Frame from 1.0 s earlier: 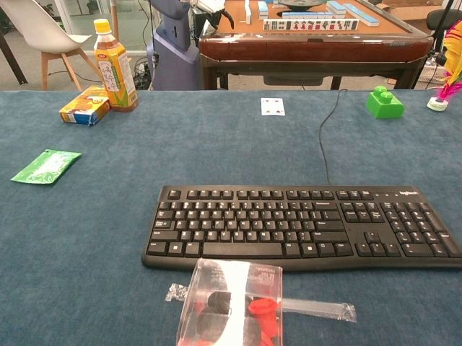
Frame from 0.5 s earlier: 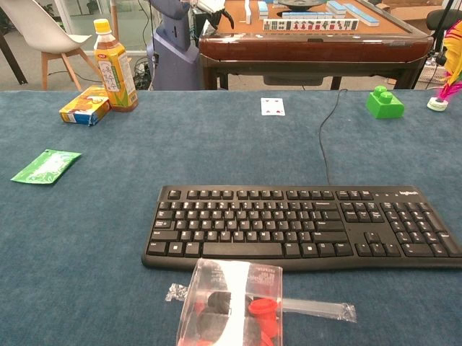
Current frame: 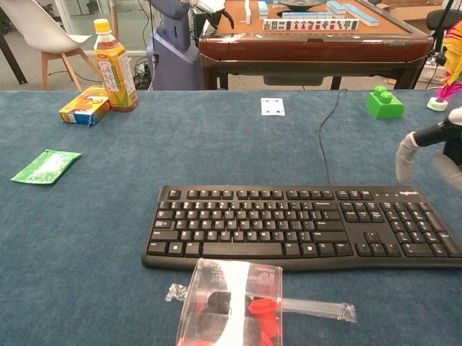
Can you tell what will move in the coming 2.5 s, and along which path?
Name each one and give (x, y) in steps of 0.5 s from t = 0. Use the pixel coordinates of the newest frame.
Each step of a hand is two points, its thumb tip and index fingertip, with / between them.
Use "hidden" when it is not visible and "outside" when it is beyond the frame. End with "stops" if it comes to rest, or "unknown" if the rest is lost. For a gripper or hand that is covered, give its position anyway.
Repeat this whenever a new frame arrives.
right robot hand: (438, 158)/(404, 180) (362, 169)/(341, 187) (324, 184)/(310, 202) (320, 189)/(308, 207) (315, 192)/(302, 210) (317, 182)/(301, 199)

